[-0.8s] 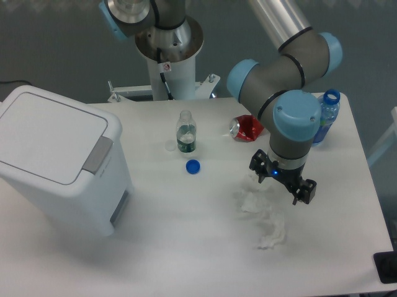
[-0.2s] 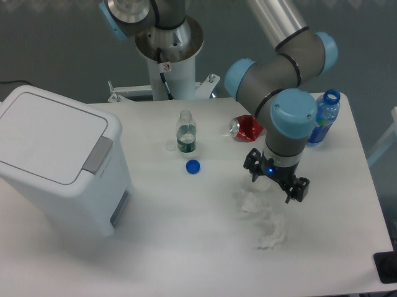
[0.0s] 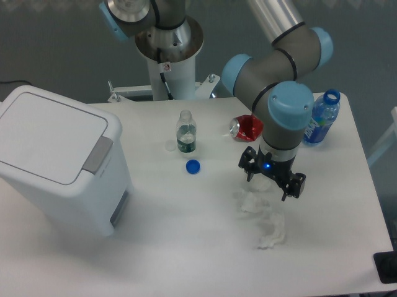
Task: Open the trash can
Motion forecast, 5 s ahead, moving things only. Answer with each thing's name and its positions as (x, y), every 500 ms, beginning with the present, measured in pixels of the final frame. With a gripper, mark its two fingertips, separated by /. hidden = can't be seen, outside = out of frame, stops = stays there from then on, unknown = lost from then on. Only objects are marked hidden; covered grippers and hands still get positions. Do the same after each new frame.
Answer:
white trash can lid: (47, 137) (47, 137) (47, 137) (47, 137) (47, 137) (47, 137) (47, 136) (46, 135) (45, 134) (12, 95) (6, 98)
gripper: (283, 195)/(252, 176) (273, 204)/(240, 192) (201, 195)/(200, 195) (149, 190)/(149, 190) (112, 179)/(112, 179) (97, 152)/(97, 152) (97, 155)/(97, 155) (99, 158)/(99, 158) (99, 158)/(99, 158) (101, 160)/(101, 160) (102, 158)/(99, 157)

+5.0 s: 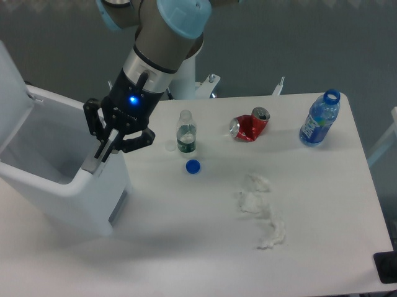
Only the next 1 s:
gripper: (102, 158)/(99, 157) (155, 166)/(111, 145) (227, 178)/(186, 166)

